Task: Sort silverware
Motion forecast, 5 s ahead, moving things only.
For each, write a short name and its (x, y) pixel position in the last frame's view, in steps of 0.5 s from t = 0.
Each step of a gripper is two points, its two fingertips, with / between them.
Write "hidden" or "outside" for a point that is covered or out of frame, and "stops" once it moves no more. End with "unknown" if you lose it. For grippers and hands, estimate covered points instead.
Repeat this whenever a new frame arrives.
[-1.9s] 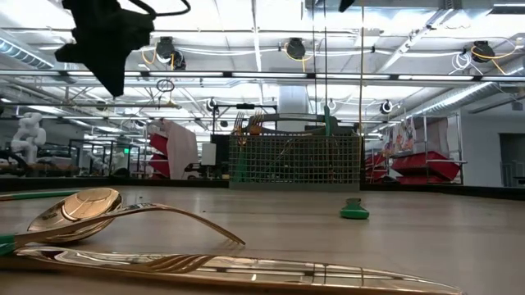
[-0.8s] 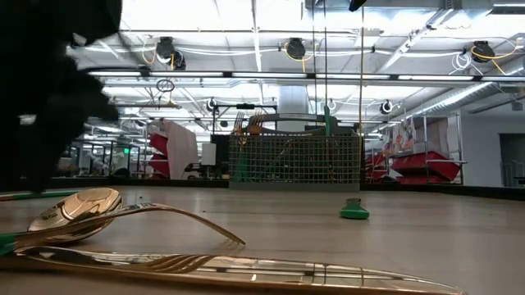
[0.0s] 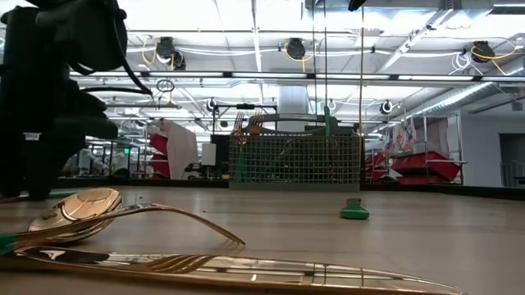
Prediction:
gold knife with green handle: (8, 199) (8, 198) (78, 199) (131, 198) (132, 198) (151, 198) (236, 198) (254, 198) (252, 200) (258, 201) (246, 199)
robot's left gripper: (7, 208)/(35, 212) (24, 213)/(26, 213) (94, 198)/(94, 198) (184, 177)/(184, 177) (182, 167)/(183, 167) (194, 194)/(194, 194) (265, 207)/(265, 207) (284, 191)/(284, 191) (246, 180)/(246, 180) (252, 183)/(252, 183) (280, 190)/(280, 190)
robot's right gripper: (353, 10)/(351, 11) (354, 10)/(352, 12) (352, 10)/(350, 11) (351, 9)/(350, 10) (342, 2)/(341, 5) (349, 5)/(347, 9) (350, 6)/(348, 10) (323, 88)/(323, 91) (308, 113)/(308, 113) (312, 108)/(312, 108) (315, 110)/(315, 110)

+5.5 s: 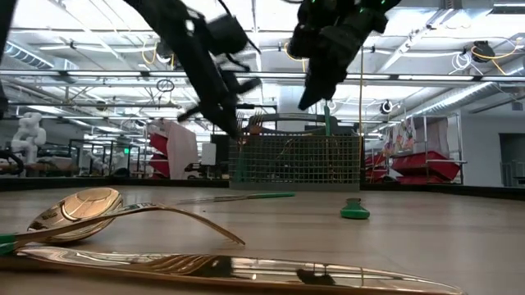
gold knife with green handle: (235, 197) (235, 197) (235, 197) (235, 197) (235, 197) (230, 197) (226, 197) (217, 197) (217, 197) (221, 197) (225, 197)
robot's left gripper: (240, 141)/(240, 141) (178, 91)/(178, 91) (172, 73)/(172, 73) (170, 66)/(170, 66) (171, 66)/(171, 66) (164, 74)/(167, 72) (124, 120)/(143, 115) (127, 172)/(148, 162) (149, 186)/(167, 174) (138, 196)/(158, 185) (146, 196)/(165, 184)
robot's right gripper: (298, 107)/(298, 107) (281, 158)/(281, 158) (282, 175)/(282, 175) (291, 184)/(291, 184) (284, 184)/(284, 184) (286, 196)/(286, 196) (287, 198)/(287, 198) (282, 196)/(282, 196) (279, 195)/(279, 195) (277, 194)/(277, 194) (275, 193)/(275, 193)

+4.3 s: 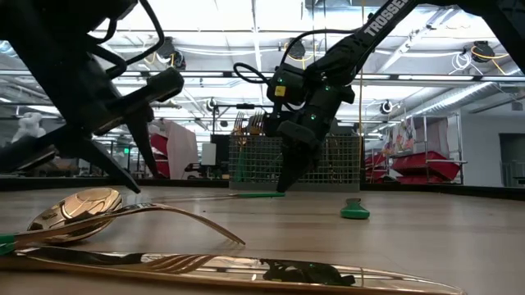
gold knife with green handle: (217, 197) (227, 197) (214, 197) (210, 197) (215, 197) (217, 197) (221, 198) (226, 198) (228, 198) (230, 198) (234, 199)
robot's left gripper: (139, 192)/(158, 180) (147, 195)/(166, 183) (144, 196)/(163, 183) (148, 192)/(167, 179) (132, 202)/(153, 190) (146, 213)/(167, 199) (155, 217)/(175, 203) (163, 219)/(183, 204) (164, 219)/(184, 204) (167, 217)/(187, 203) (172, 215)/(192, 201)

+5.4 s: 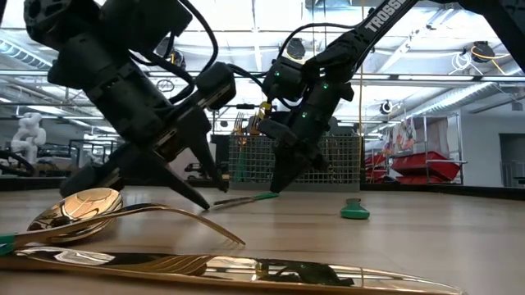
gold knife with green handle: (242, 200) (241, 198) (233, 197) (222, 196) (217, 194) (215, 194) (212, 194) stops
robot's left gripper: (197, 230)/(216, 215) (215, 221)/(215, 220) (207, 227)/(217, 219) (167, 181)/(177, 176) (127, 172)/(138, 167) (111, 202)/(123, 196) (122, 199)/(145, 185) (134, 200)/(158, 183) (141, 204)/(165, 188) (135, 210)/(160, 196) (132, 212)/(157, 198)
robot's right gripper: (275, 195)/(275, 195) (272, 193)/(272, 193) (278, 195)/(278, 195) (284, 199)/(284, 199) (287, 202)/(287, 202) (285, 201)/(285, 201) (278, 197)/(278, 197) (274, 195)/(274, 195) (272, 193)/(272, 193) (272, 193)/(272, 193) (272, 202)/(272, 202)

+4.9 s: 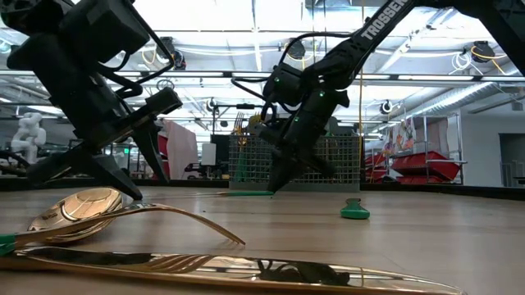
robot's left gripper: (132, 212)/(157, 198) (133, 211)/(159, 197) (159, 212)/(182, 196) (191, 217)/(199, 210) (202, 207)/(203, 207) (181, 206)/(185, 204) (128, 178)/(131, 177) (103, 194)/(102, 194) (141, 182)/(143, 178) (113, 196)/(107, 203) (135, 200)/(122, 213)

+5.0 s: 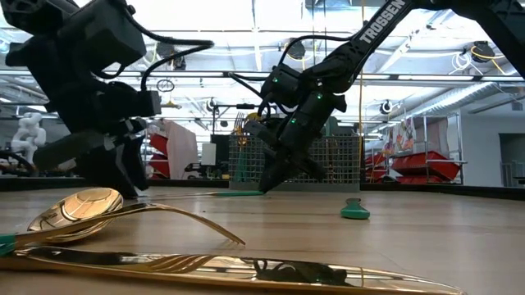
gold knife with green handle: (199, 194) (199, 194) (203, 194) (206, 194) (208, 195) (211, 195) (216, 196) (225, 197) stops
robot's left gripper: (135, 200)/(122, 213) (131, 200)/(109, 217) (149, 203)/(129, 222) (147, 207)/(137, 218) (146, 209)/(145, 209) (150, 205)/(150, 205) (147, 208)/(147, 208) (156, 207)/(156, 207) (157, 206)/(157, 206) (176, 182)/(173, 185) (204, 67)/(205, 68)
robot's right gripper: (265, 198)/(265, 198) (265, 198)/(265, 198) (264, 198)/(264, 198) (264, 198)/(264, 198) (263, 196)/(263, 196) (252, 155)/(253, 157) (263, 160)/(258, 157) (269, 181)/(260, 177) (284, 221)/(276, 217) (283, 223)/(283, 223) (266, 197)/(266, 197)

